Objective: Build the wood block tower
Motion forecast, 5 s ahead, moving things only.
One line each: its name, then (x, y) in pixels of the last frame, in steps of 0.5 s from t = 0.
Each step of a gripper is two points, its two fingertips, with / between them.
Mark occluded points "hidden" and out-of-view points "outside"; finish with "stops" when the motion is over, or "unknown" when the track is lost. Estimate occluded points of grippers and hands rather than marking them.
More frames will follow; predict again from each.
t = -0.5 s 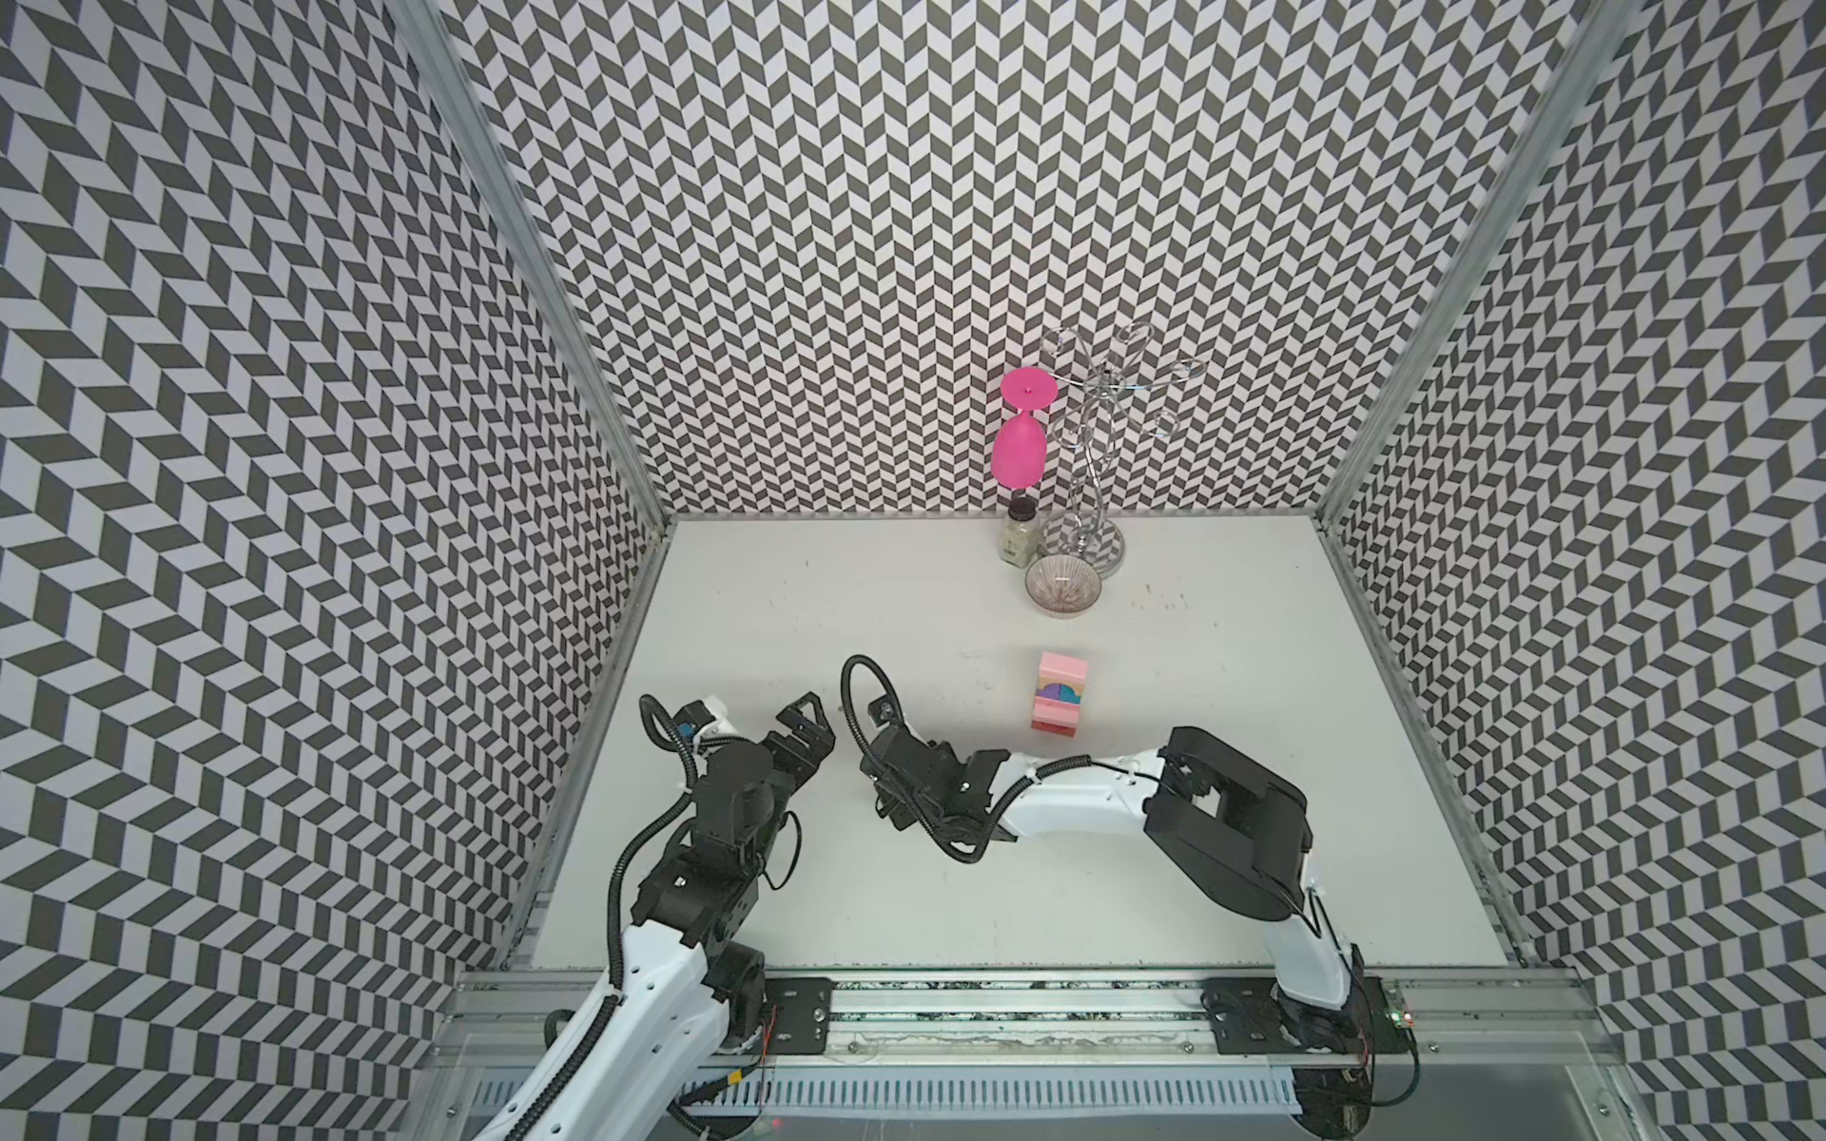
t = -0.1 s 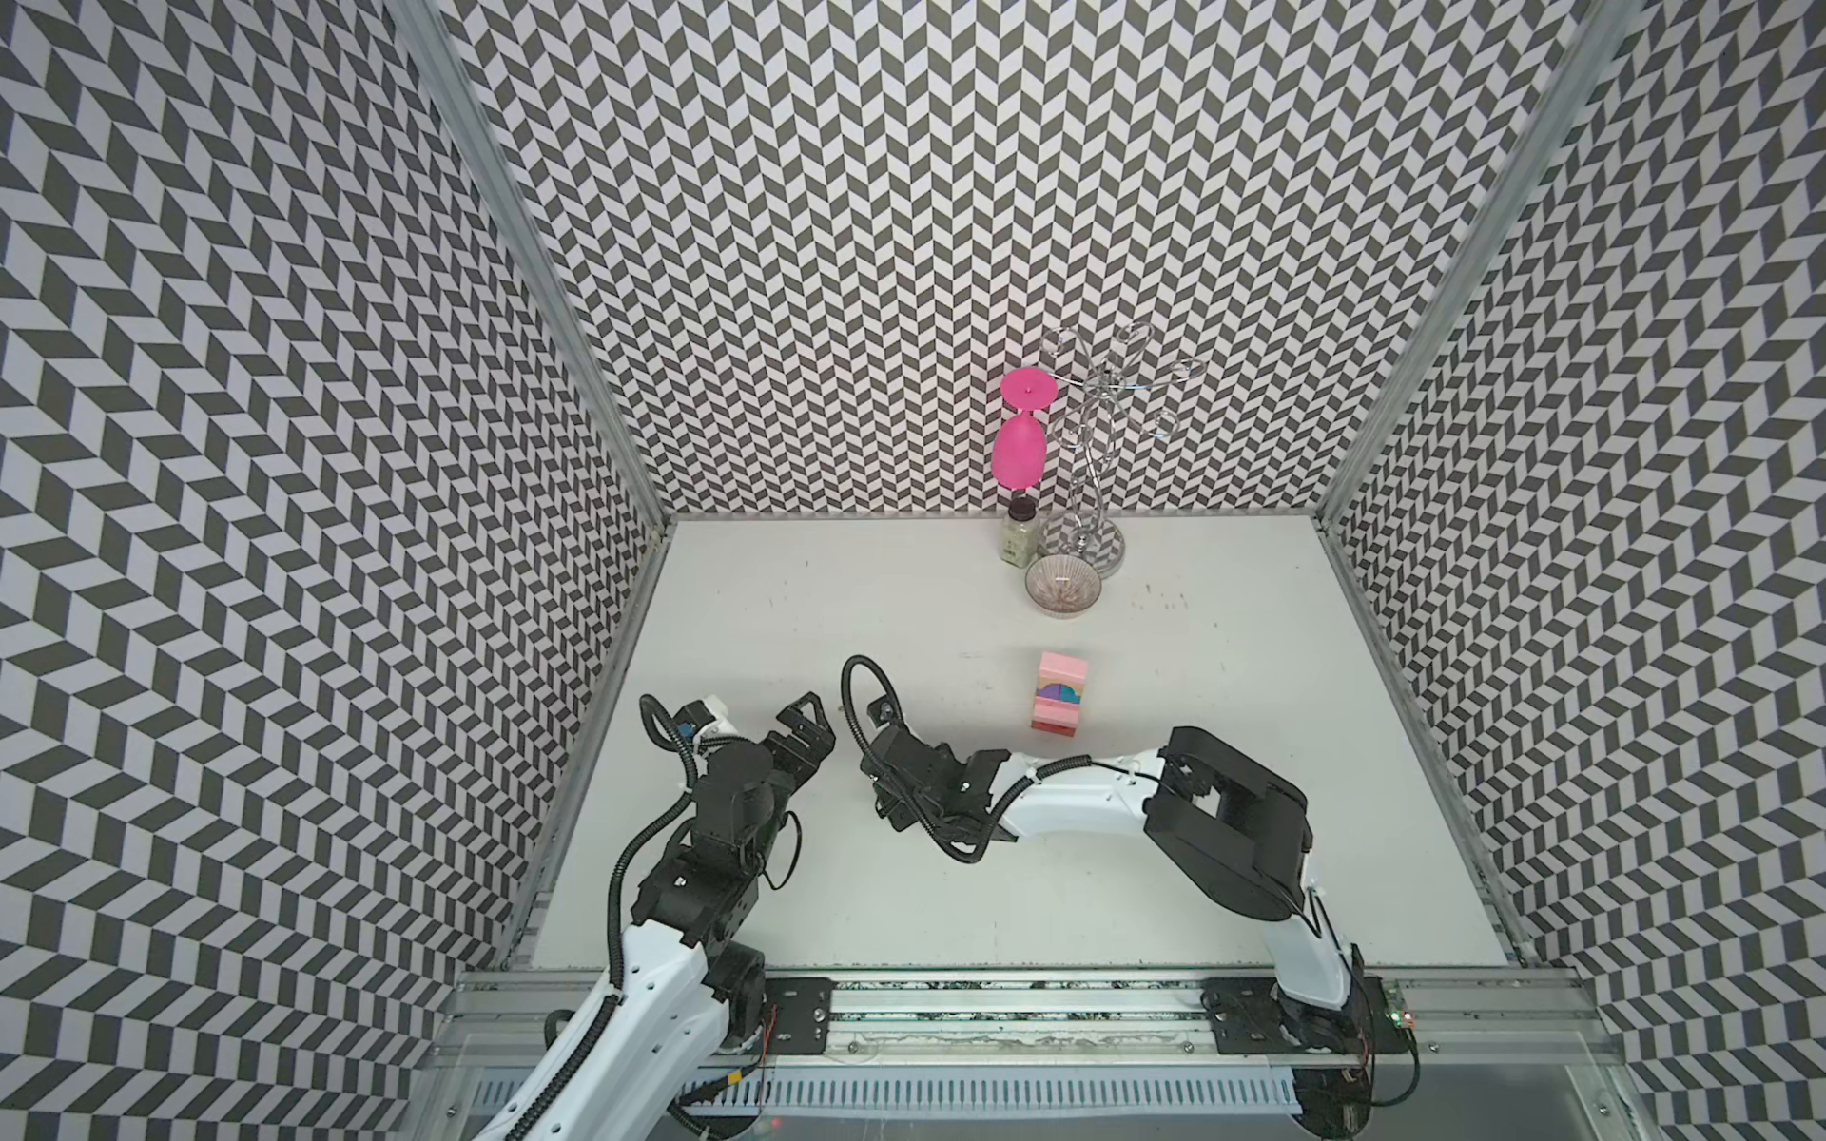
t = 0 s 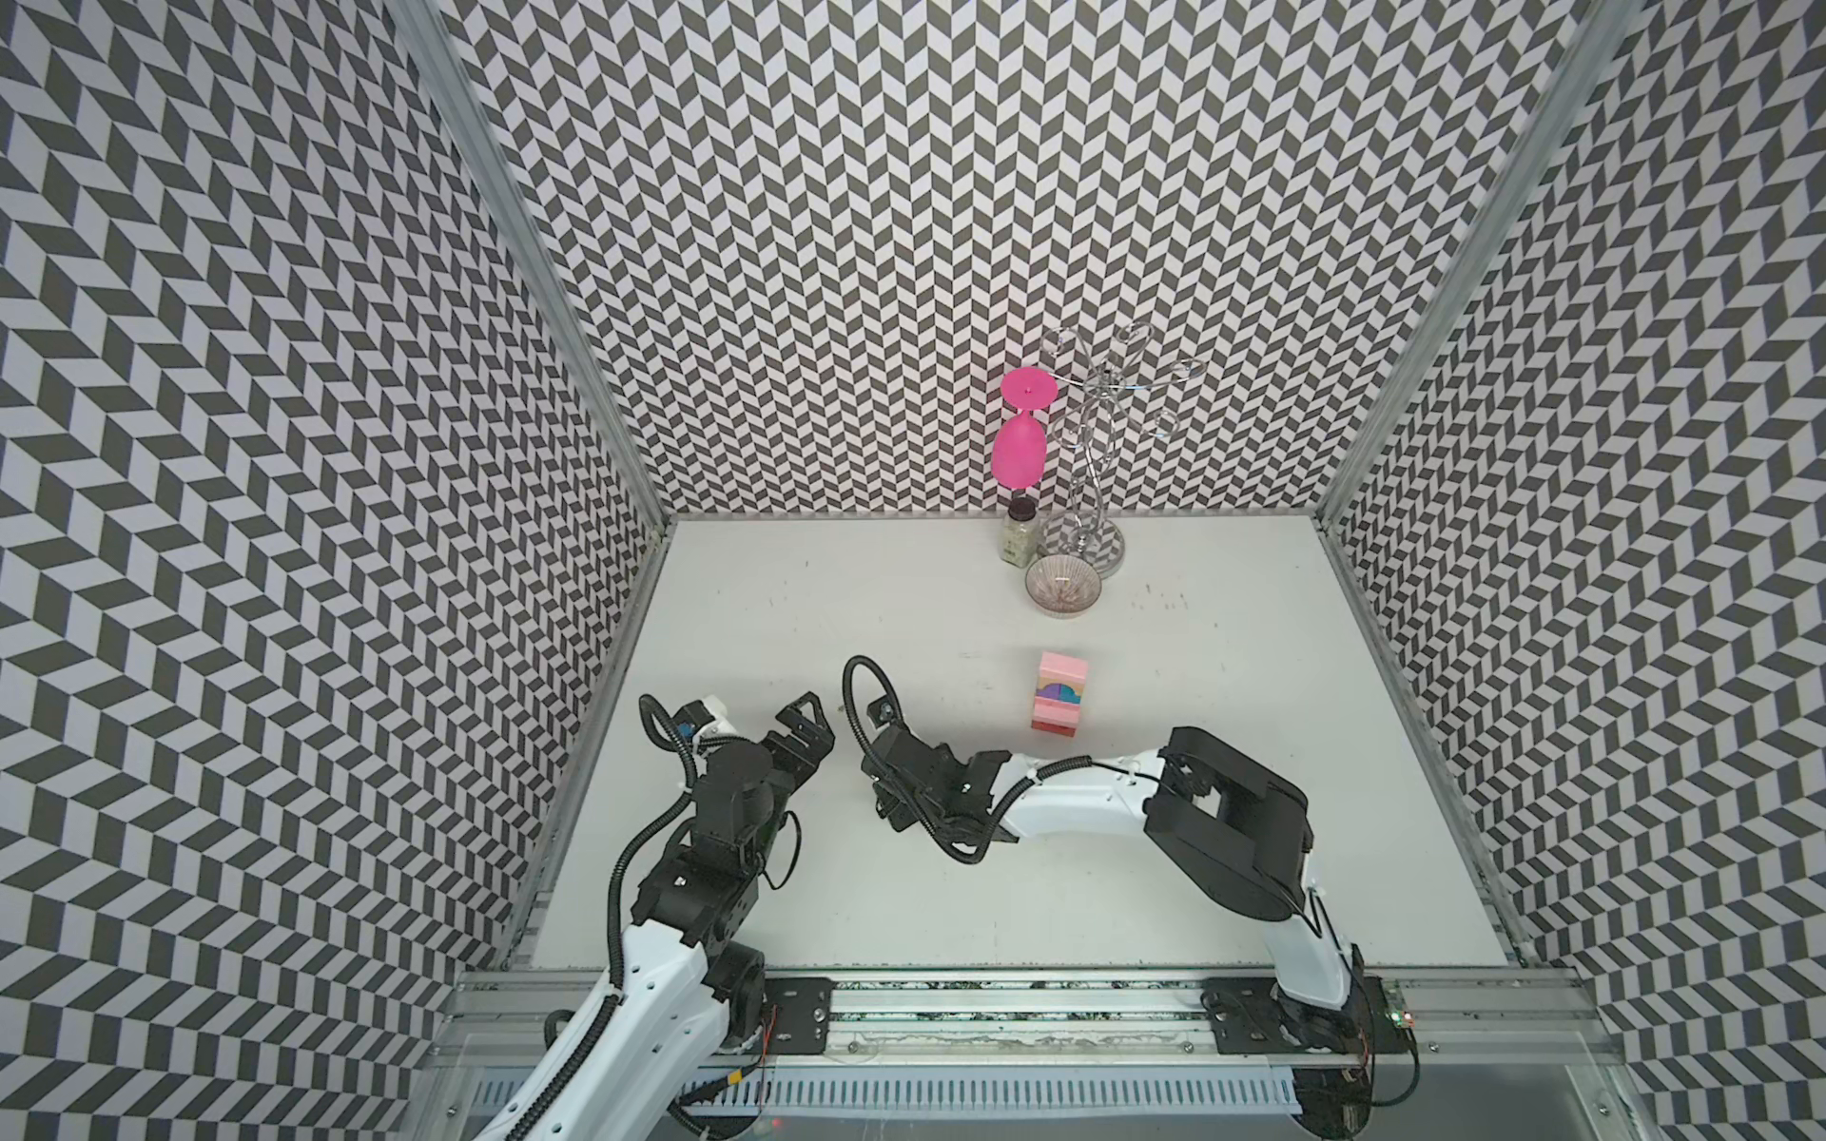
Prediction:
yellow wood block: hidden hidden (1044, 619) (1036, 656) (1027, 693) (1044, 673) (1061, 653) stops
left gripper: (816, 696)/(833, 739) (809, 687)/(827, 735) (802, 679)/(822, 730) (803, 676)/(823, 730) (805, 673)/(825, 730) (857, 683)/(862, 743) (910, 693)/(899, 756) stops
right gripper: (882, 816)/(893, 793) (954, 722)/(979, 702) (1027, 628)/(1064, 610) (1024, 669)/(1051, 648) (1021, 710)/(1038, 685) (1037, 686)/(1054, 665) (1053, 662)/(1070, 645) stops

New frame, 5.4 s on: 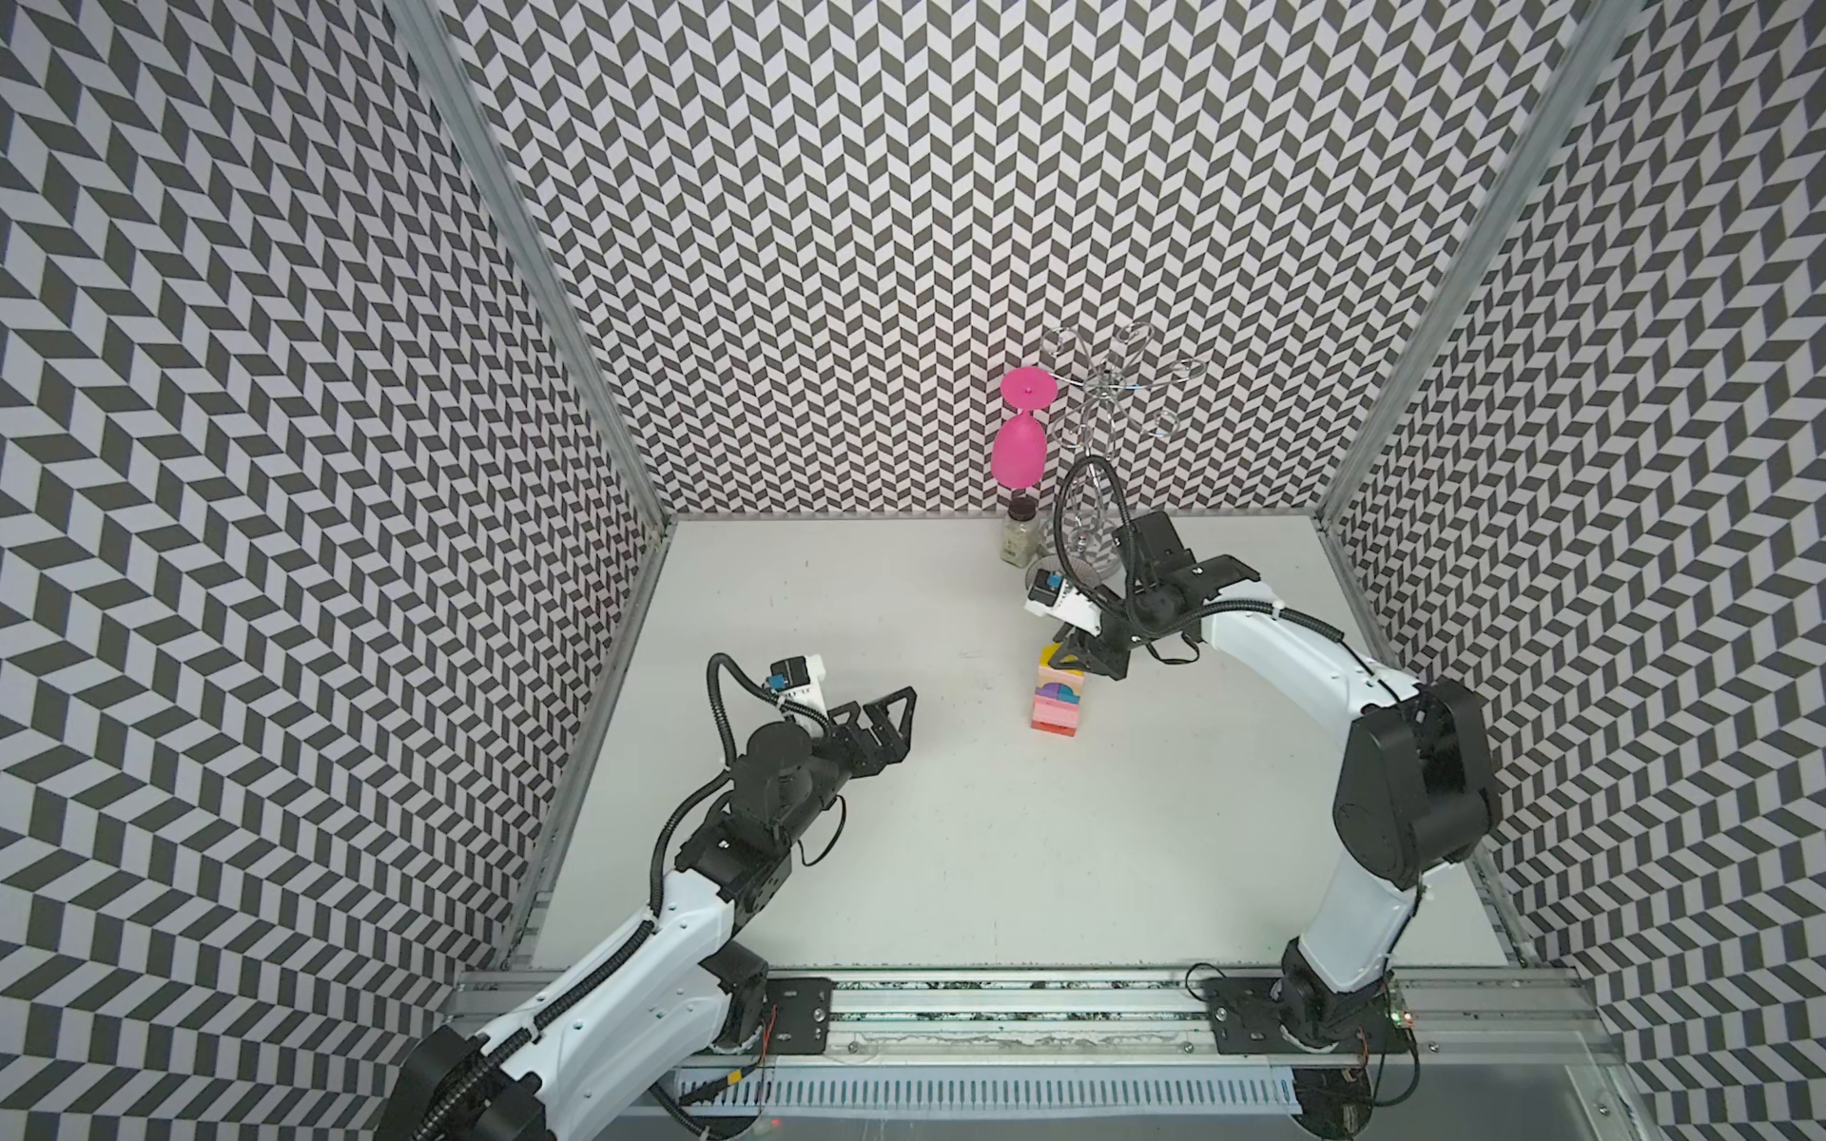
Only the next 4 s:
left gripper: (913, 687)/(907, 753) (913, 687)/(907, 753) (914, 687)/(908, 752) (916, 685)/(910, 751) (918, 687)/(910, 752) (919, 687)/(910, 753) (908, 682)/(904, 746) (841, 678)/(859, 739) (762, 685)/(805, 745)
right gripper: (1053, 665)/(1070, 648) (1056, 670)/(1070, 648) (1056, 670)/(1066, 644) (1056, 668)/(1065, 642) (1056, 667)/(1064, 640) (1056, 665)/(1062, 637) (1108, 653)/(1097, 610) (1193, 673)/(1174, 618) (1201, 725)/(1210, 676)

